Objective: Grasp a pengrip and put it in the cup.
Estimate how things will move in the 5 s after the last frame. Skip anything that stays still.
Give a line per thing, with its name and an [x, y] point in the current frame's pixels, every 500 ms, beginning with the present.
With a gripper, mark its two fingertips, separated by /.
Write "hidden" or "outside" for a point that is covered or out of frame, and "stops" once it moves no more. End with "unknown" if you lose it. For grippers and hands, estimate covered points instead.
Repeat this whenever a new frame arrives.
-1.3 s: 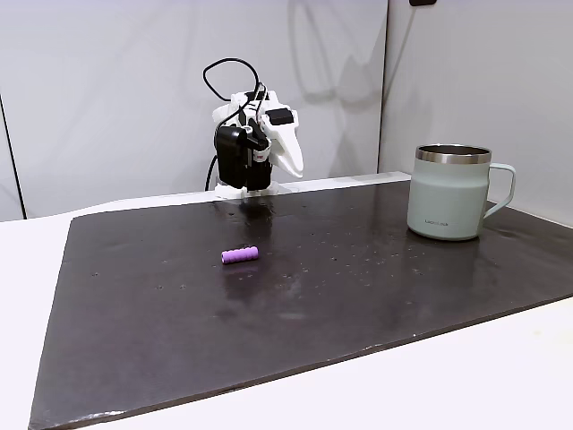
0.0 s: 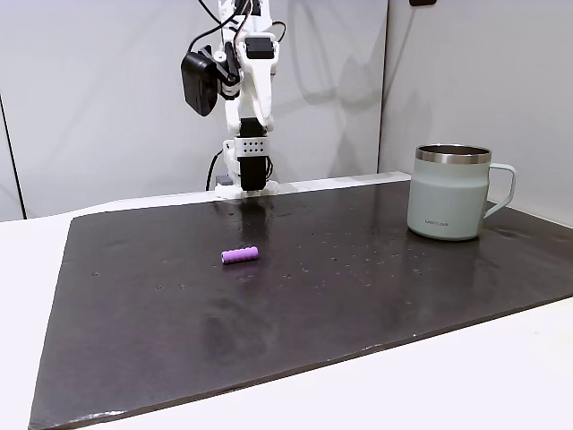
purple pen grip: [240, 255] [240, 255] [240, 255] [240, 255] [240, 255] [240, 255] [236, 245] [234, 150] [279, 76] [386, 74] [434, 104]
white robot gripper: [266, 123]/[268, 129] [245, 116]/[239, 127] [241, 162]/[228, 164] [234, 209]/[219, 204] [236, 260]/[220, 247] [237, 266]/[224, 254] [231, 252]/[224, 245] [227, 152]/[222, 147] [272, 75]/[266, 74] [384, 74]/[375, 79] [434, 105]/[426, 110]

